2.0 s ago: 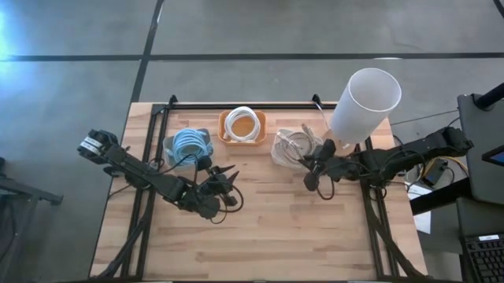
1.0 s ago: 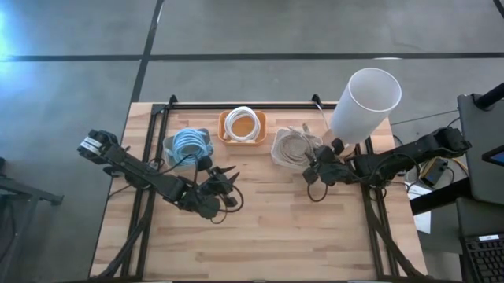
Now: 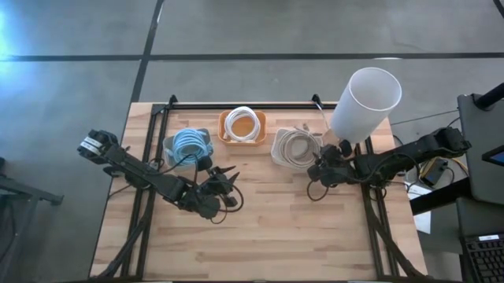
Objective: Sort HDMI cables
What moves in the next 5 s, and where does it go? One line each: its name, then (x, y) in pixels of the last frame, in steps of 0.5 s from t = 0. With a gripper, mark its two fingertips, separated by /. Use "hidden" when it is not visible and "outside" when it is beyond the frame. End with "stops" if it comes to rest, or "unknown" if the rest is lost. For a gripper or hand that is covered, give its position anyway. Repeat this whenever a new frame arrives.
robot's left gripper: (234, 165)/(238, 171) (234, 165)/(238, 171) (234, 165)/(238, 171) (234, 165)/(238, 171) (235, 167)/(239, 173) (235, 167)/(239, 173) (218, 162)/(221, 167) (203, 165)/(205, 169) (194, 160)/(194, 164) (190, 159)/(191, 163) (193, 163)/(194, 167)
robot's right gripper: (313, 153)/(318, 149) (311, 149)/(317, 145) (311, 148)/(314, 145) (291, 164)/(291, 164) (285, 168)/(285, 168) (288, 158)/(288, 158) (297, 161)/(297, 161) (311, 171)/(311, 171) (315, 170)/(315, 170) stops

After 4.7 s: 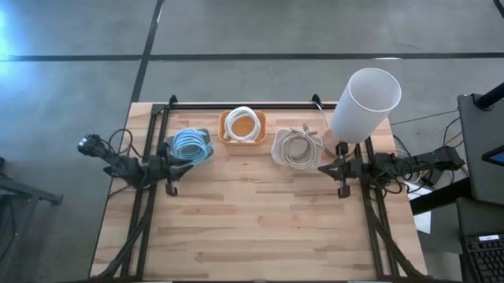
robot's left gripper: (192, 161)/(193, 165) (194, 172)/(194, 177) (193, 175)/(193, 179) (194, 172)/(194, 177) (196, 166)/(197, 170) stops

